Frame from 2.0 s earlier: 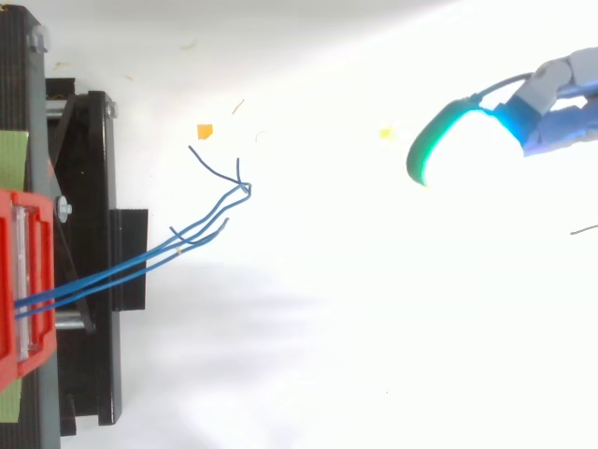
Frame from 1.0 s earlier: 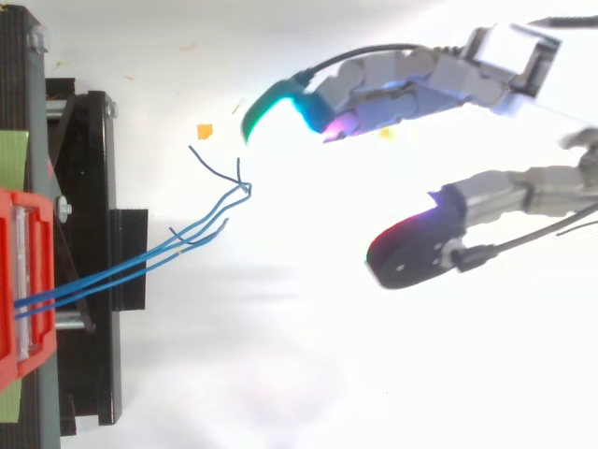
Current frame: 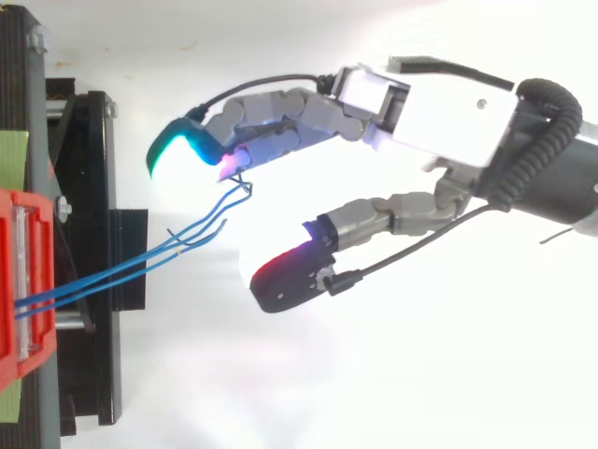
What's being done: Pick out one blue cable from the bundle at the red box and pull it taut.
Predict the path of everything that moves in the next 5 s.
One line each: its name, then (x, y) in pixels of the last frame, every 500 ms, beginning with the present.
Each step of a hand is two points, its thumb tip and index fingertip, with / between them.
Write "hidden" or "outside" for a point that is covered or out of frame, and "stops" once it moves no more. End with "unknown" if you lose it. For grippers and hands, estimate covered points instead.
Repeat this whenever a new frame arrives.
blue cable: (161, 246) (165, 257) (168, 268) (172, 280) (177, 309) (178, 332) (179, 337) (181, 340) (181, 334) (181, 329) (181, 325)
blue cable: (155, 253) (160, 261) (163, 271) (166, 283) (171, 311) (172, 335) (174, 342) (176, 344) (176, 339) (176, 334) (176, 329)
blue cable: (140, 272) (141, 277) (143, 287) (145, 301) (149, 332) (149, 357) (150, 363) (151, 366) (151, 362) stops
robot hand: (245, 278)/(164, 201) (227, 317)/(154, 249) (214, 342)/(149, 279) (206, 349)/(154, 297) (197, 360)/(162, 329) (180, 379)/(152, 361) (186, 394)/(159, 371) (199, 406)/(170, 376) (192, 395)/(173, 369) (197, 398)/(173, 365) (210, 409)/(172, 362)

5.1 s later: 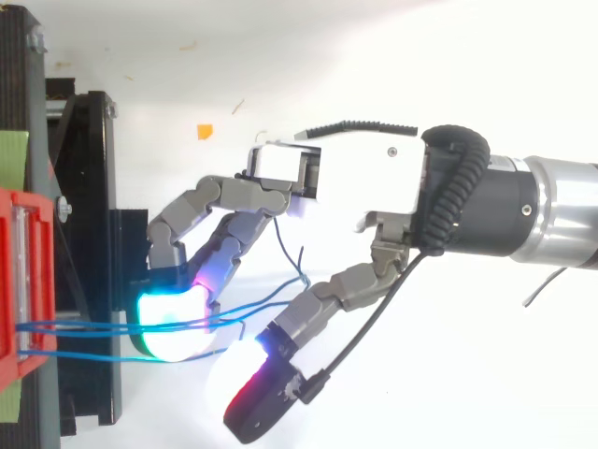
robot hand: (213, 412)/(172, 361) (181, 375)/(164, 355) (175, 369)/(166, 353) (171, 359)/(169, 353) (166, 350)/(172, 354) (167, 362)/(172, 354) (166, 364)/(173, 354) (164, 366)/(174, 354) (174, 381)/(178, 352) (176, 382)/(178, 351) (161, 364)/(176, 350)

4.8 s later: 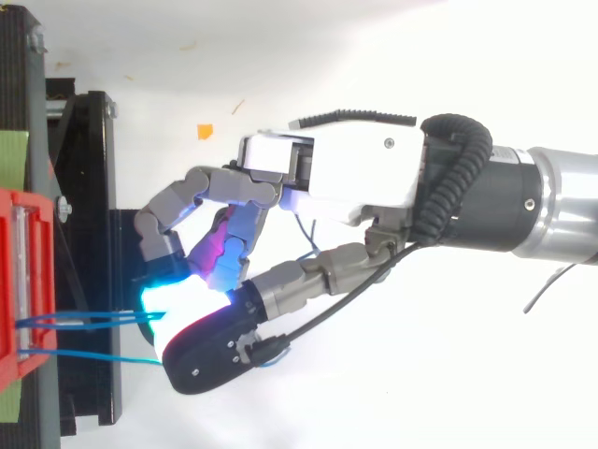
blue cable: (151, 361) (151, 359) (151, 356) (151, 353) stops
robot hand: (157, 355)/(176, 350) (168, 377)/(176, 351) (174, 385)/(176, 351) (167, 369)/(176, 350) (160, 360)/(176, 348) (165, 370)/(175, 349) (167, 370)/(169, 350) (168, 369)/(168, 351) (165, 367)/(177, 347) (168, 370)/(174, 347) (154, 346)/(173, 346)

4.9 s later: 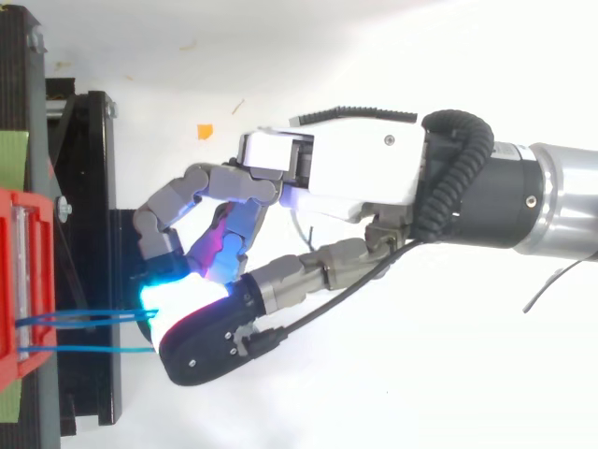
robot hand: (154, 346)/(173, 346) (155, 348)/(175, 343) (178, 378)/(179, 343) (173, 368)/(179, 341) (161, 349)/(178, 340) (162, 353)/(178, 340) (173, 371)/(179, 340) (175, 375)/(179, 339) (170, 369)/(179, 339) (165, 362)/(178, 339) (175, 377)/(180, 338)

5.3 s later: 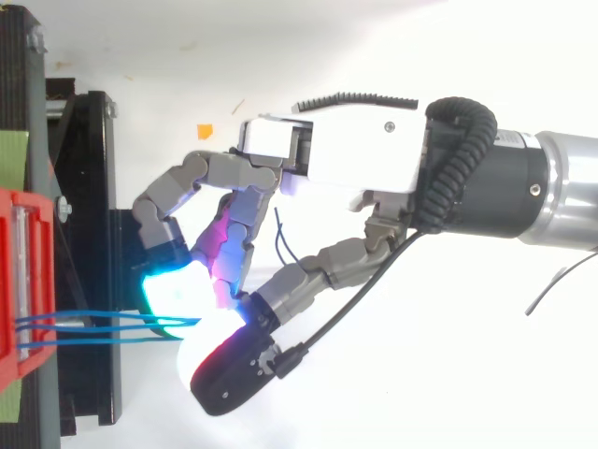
blue cable: (181, 319) (185, 317) (185, 318) (184, 318) (183, 317) (182, 315) (178, 307) (177, 297) (179, 293) stops
blue cable: (176, 325) (179, 322) (179, 322) (179, 322) (178, 321) (176, 320) (173, 314) (173, 305) (175, 303) (178, 305) (178, 308)
blue cable: (151, 340) (151, 333) (151, 326) stops
robot hand: (181, 382)/(181, 338) (196, 390)/(189, 336) (180, 372)/(181, 337) (158, 341)/(173, 336) (162, 348)/(171, 334) (166, 355)/(169, 333) (162, 348)/(159, 330) (154, 335)/(156, 328) (155, 335)/(163, 327) (161, 344)/(170, 326) (180, 374)/(185, 327)

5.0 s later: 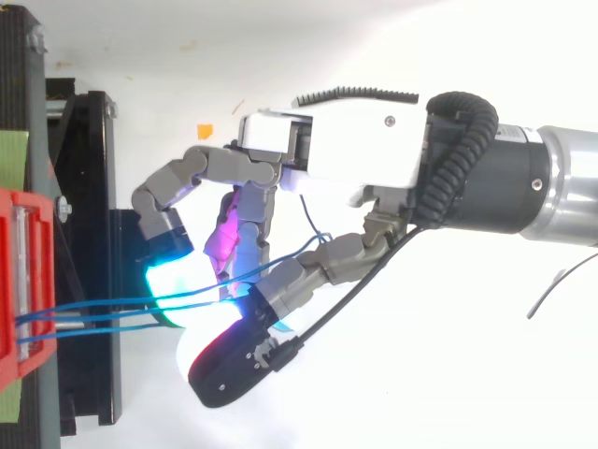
blue cable: (183, 295) (183, 299) (182, 297) (180, 295) (181, 297) (181, 300) (181, 303) (181, 306) (182, 309) (185, 315) (187, 319)
blue cable: (178, 308) (178, 312) (177, 306) (174, 302) (176, 304) (176, 308) (176, 310) (176, 311) (176, 314) (180, 319) (181, 322)
robot hand: (180, 374)/(185, 327) (192, 394)/(183, 333) (177, 367)/(177, 329) (166, 345)/(179, 326) (166, 346)/(179, 327) (168, 352)/(178, 330) (176, 366)/(174, 335) (161, 342)/(176, 334) (162, 345)/(180, 335) (171, 359)/(191, 334) (178, 365)/(202, 327)

